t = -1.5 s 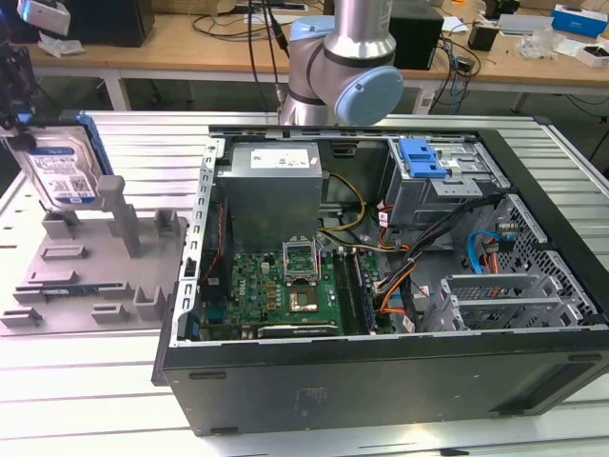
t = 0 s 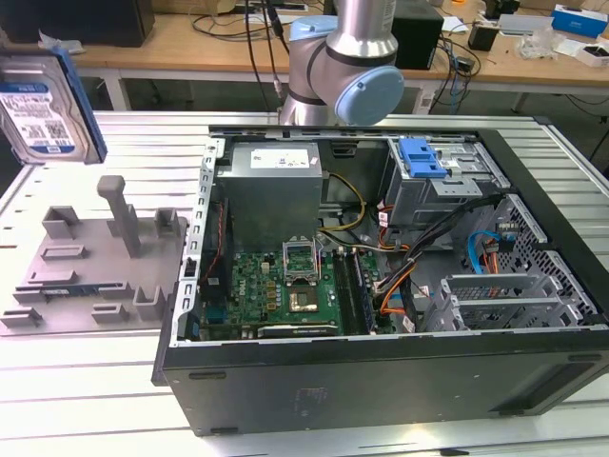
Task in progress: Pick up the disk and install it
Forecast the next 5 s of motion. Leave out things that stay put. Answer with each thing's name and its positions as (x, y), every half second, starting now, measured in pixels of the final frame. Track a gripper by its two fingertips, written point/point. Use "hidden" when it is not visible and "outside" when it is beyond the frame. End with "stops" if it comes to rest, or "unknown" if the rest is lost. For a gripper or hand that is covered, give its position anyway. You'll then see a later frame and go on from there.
hard disk in blue caddy: (41, 109) (34, 90) (27, 71) (21, 54) (19, 50) (20, 53) (21, 59) (26, 63) (37, 67) (54, 70) (74, 74)
gripper: outside outside outside outside outside outside outside outside outside outside (20, 22)/(8, 35)

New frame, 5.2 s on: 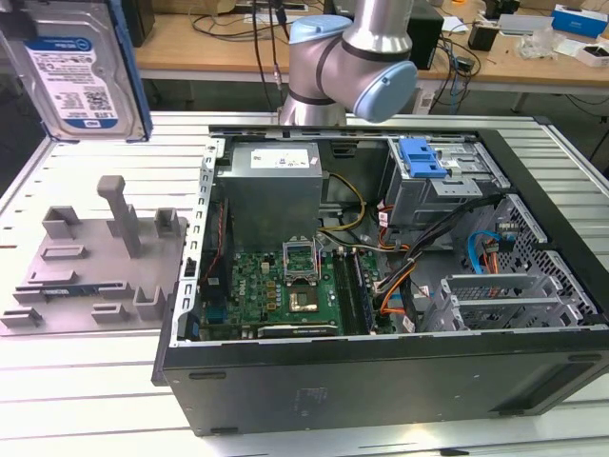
hard disk in blue caddy: (82, 75) (104, 80) (121, 84) (146, 89) (170, 94) (194, 99) (217, 104) (247, 110) (280, 116) (317, 122) (348, 126)
gripper: (29, 24)/(18, 37) (53, 28)/(42, 42) (79, 33)/(70, 47) (109, 39)/(101, 53) (131, 43)/(124, 58) (155, 48)/(150, 63) (179, 53)/(175, 68) (205, 58)/(202, 74) (239, 65)/(238, 81) (276, 70)/(277, 87) (323, 76)/(327, 93)

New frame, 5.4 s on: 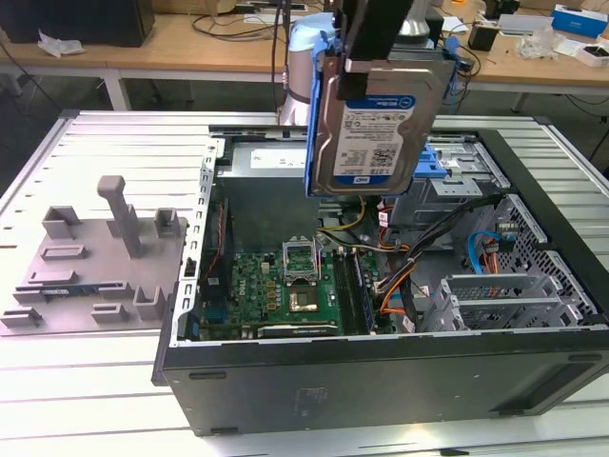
hard disk in blue caddy: (372, 129) (381, 129) (382, 130) (382, 130) (391, 139) (402, 149) (412, 159) (423, 169) (433, 179) (444, 189) (456, 197)
gripper: (344, 79)/(349, 96) (350, 79)/(355, 97) (351, 79)/(357, 97) (351, 80)/(357, 97) (353, 86)/(359, 105) (356, 98)/(362, 118) (369, 111)/(376, 131) (394, 118)/(403, 139) (404, 125)/(413, 147) (411, 138)/(421, 161) (426, 148)/(437, 172)

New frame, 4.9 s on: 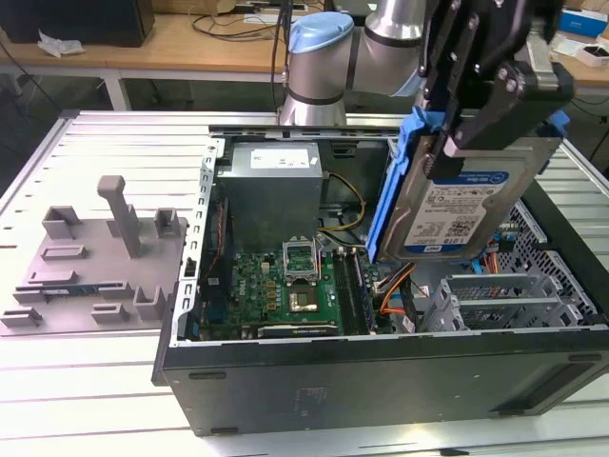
hard disk in blue caddy: (452, 196) (473, 202) (499, 205) (525, 208) (543, 210) (550, 211) (552, 211) (552, 212) (552, 213) stops
gripper: (423, 147)/(434, 171) (445, 155)/(457, 179) (475, 159)/(489, 184) (504, 161)/(519, 185) (526, 163)/(543, 188) (535, 165)/(552, 189) (535, 166)/(552, 190) (535, 166)/(552, 190) (535, 167)/(552, 191) stops

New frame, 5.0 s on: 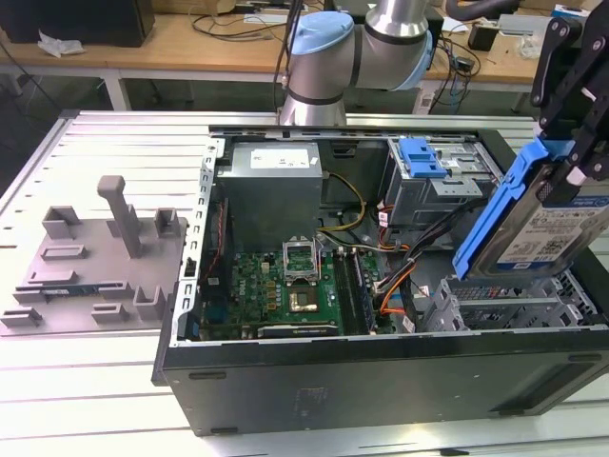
hard disk in blue caddy: (551, 217) (550, 220) (548, 222) (547, 226) (546, 230) (543, 234) (541, 238) (537, 244) (532, 250) (526, 258) (511, 276)
gripper: (534, 172)/(551, 196) (534, 174)/(550, 199) (532, 178)/(549, 202) (531, 181)/(547, 206) (530, 185)/(547, 209) (529, 188)/(546, 213) (528, 192)/(544, 217) (525, 197)/(541, 222) (521, 204)/(536, 228) (516, 212)/(531, 237) (509, 224)/(522, 248)

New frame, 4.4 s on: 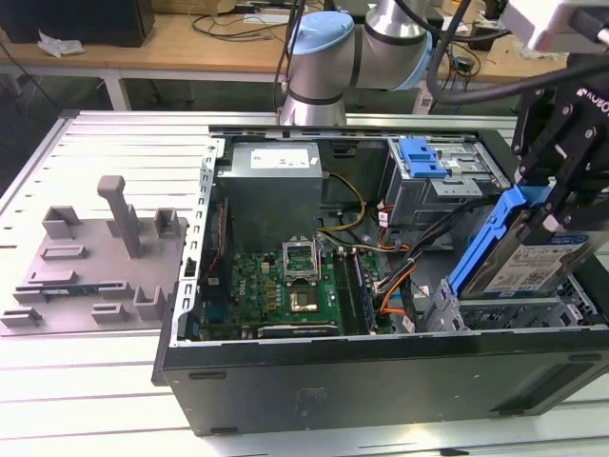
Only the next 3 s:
hard disk in blue caddy: (529, 254) (514, 272) (499, 290) (484, 308) (478, 315) stops
gripper: (517, 210)/(532, 234) (510, 222)/(524, 246) (504, 231)/(518, 255) (500, 230)/(518, 262) (498, 222)/(524, 269) stops

